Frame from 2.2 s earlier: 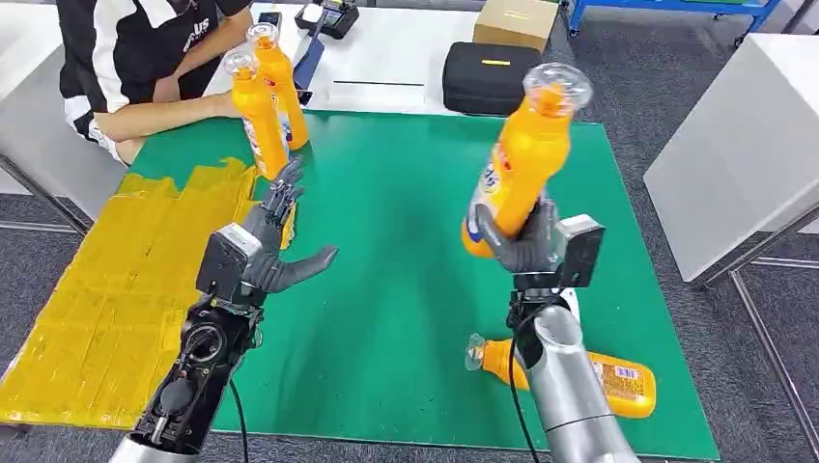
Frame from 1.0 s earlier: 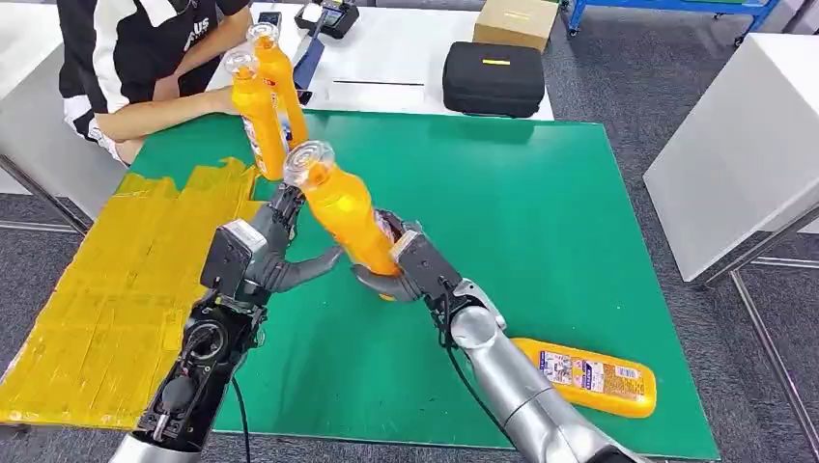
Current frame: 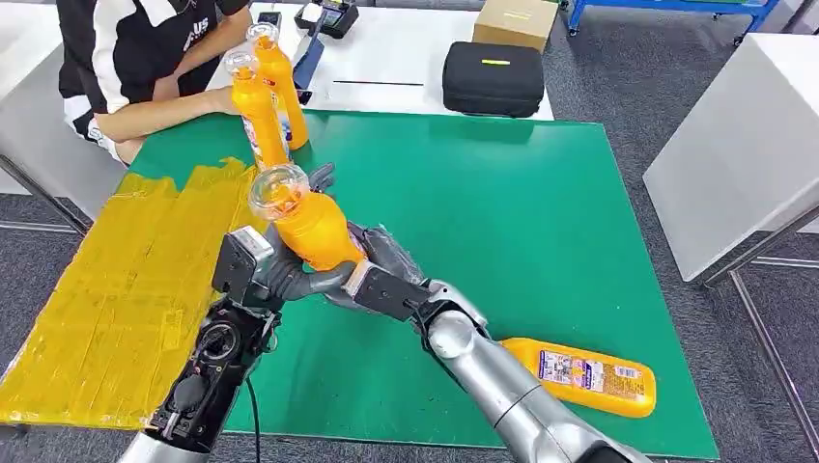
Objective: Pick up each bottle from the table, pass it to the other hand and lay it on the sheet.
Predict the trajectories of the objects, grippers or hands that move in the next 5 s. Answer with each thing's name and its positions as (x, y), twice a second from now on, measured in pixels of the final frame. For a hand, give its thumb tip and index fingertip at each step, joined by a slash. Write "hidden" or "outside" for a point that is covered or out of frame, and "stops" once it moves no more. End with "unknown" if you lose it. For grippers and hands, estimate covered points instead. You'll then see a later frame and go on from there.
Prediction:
orange juice bottle: (312, 229) (312, 229) (312, 229) (279, 205) (240, 173) (231, 169) (206, 195) (191, 222) (208, 224) (212, 226) (211, 231)
left robot hand: (353, 265)/(333, 166) (353, 262)/(328, 179) (353, 259)/(323, 192) (314, 228)/(281, 181) (260, 186)/(253, 138) (254, 182)/(262, 136) (240, 211)/(245, 168) (221, 238)/(226, 195) (229, 234)/(223, 188) (232, 210)/(192, 159) (232, 183)/(155, 127)
right robot hand: (325, 293)/(344, 224) (333, 310)/(346, 223) (341, 327)/(347, 223) (354, 364)/(334, 233) (425, 351)/(398, 203) (430, 351)/(435, 189) (408, 347)/(444, 187) (398, 346)/(441, 192) (392, 336)/(435, 180) (409, 331)/(439, 200) (433, 328)/(447, 229)

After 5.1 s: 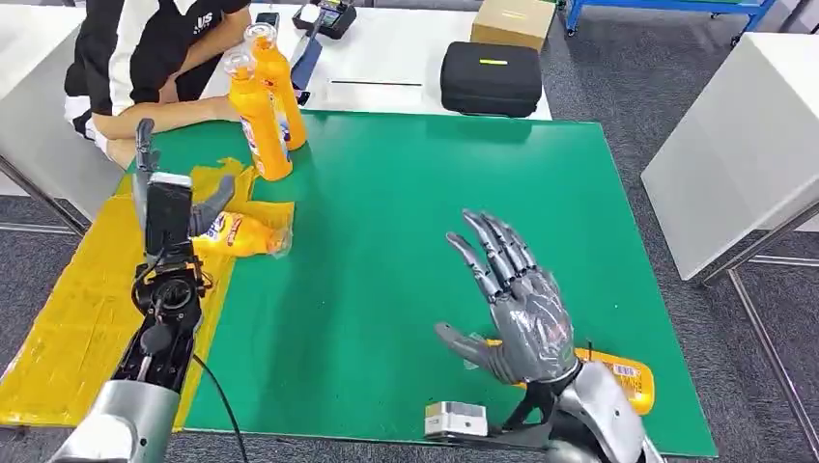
orange juice bottle: (211, 231) (210, 234) (211, 223) (221, 161) (232, 98) (234, 86) stops
orange juice bottle: (564, 375) (564, 375) (564, 375) (564, 373) (563, 372) (566, 359) (570, 344) (572, 334) (573, 302) (573, 237) (511, 210)
left robot hand: (232, 178)/(147, 120) (237, 180)/(156, 117) (241, 183)/(164, 115) (241, 187)/(166, 113) (242, 192)/(167, 112) (246, 195)/(175, 114) (252, 198)/(185, 119) (258, 200)/(192, 126) (269, 206)/(208, 133) (289, 216)/(234, 139) (310, 225)/(263, 142)
right robot hand: (438, 327)/(448, 235) (491, 370)/(485, 281) (535, 403)/(518, 318) (541, 400)/(534, 325) (547, 396)/(550, 331) (560, 385)/(564, 323) (571, 372)/(576, 313) (569, 359)/(574, 308) (562, 331)/(580, 285) (548, 280)/(595, 232) (493, 262)/(539, 206)
human hand on the left: (243, 101)/(257, 116) (193, 151)/(191, 170) (159, 184)/(148, 207) (192, 152)/(194, 173) (225, 120)/(240, 140) (235, 107)/(251, 125) (238, 101)/(252, 117) stops

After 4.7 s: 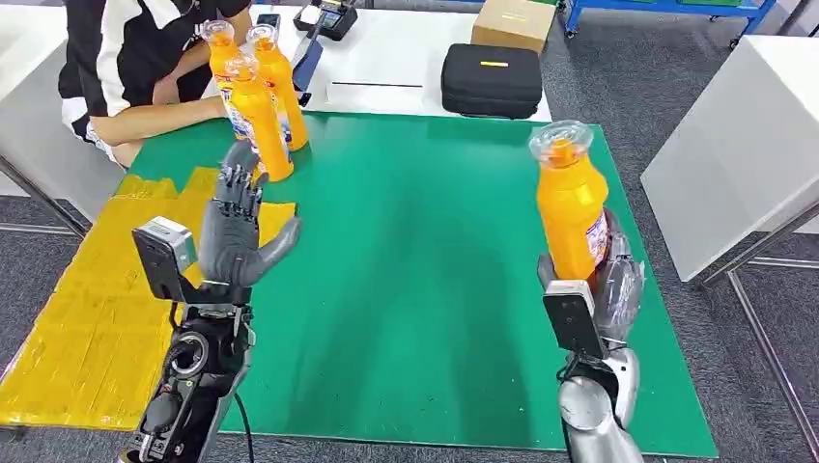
orange juice bottle: (573, 211) (470, 209) (366, 208) (317, 213) (306, 220) (305, 220) (274, 205) (255, 182) (249, 184) (235, 202) (216, 225)
left robot hand: (297, 220)/(244, 142) (319, 228)/(276, 142) (342, 236)/(307, 142) (348, 240)/(319, 143) (344, 240)/(320, 151) (344, 238)/(326, 180) (317, 217)/(284, 170) (293, 201)/(259, 146) (283, 205)/(275, 147) (274, 221)/(280, 172) (258, 244)/(263, 202)
right robot hand: (543, 260)/(601, 211) (459, 264)/(498, 202) (376, 268)/(395, 193) (334, 273)/(344, 193) (322, 278)/(332, 198) (322, 278)/(334, 199) (345, 272)/(387, 172) (383, 270)/(454, 150) (396, 283)/(469, 152) stops

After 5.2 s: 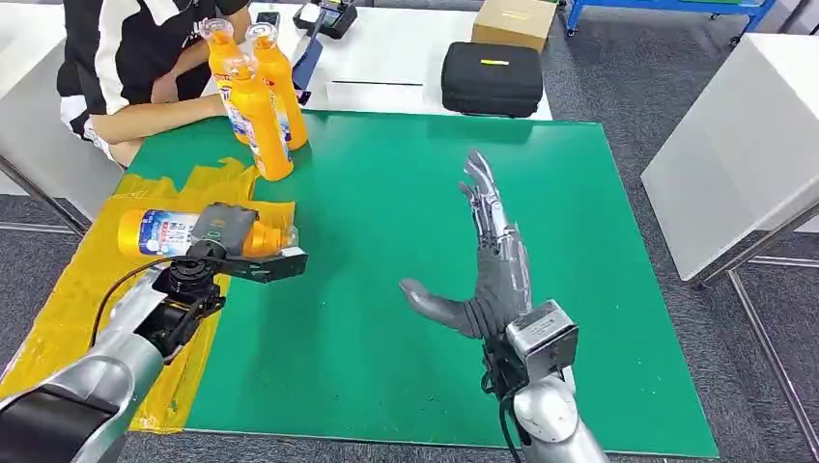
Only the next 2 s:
orange juice bottle: (206, 235) (202, 246) (215, 248) (220, 238) (216, 260)
left robot hand: (250, 253)/(253, 214) (244, 262)/(248, 225) (256, 258)/(247, 216) (290, 228)/(263, 178) (337, 210)/(304, 134)
right robot hand: (403, 284)/(473, 152) (401, 278)/(473, 143) (397, 278)/(469, 143) (408, 277)/(484, 148) (427, 272)/(512, 155)

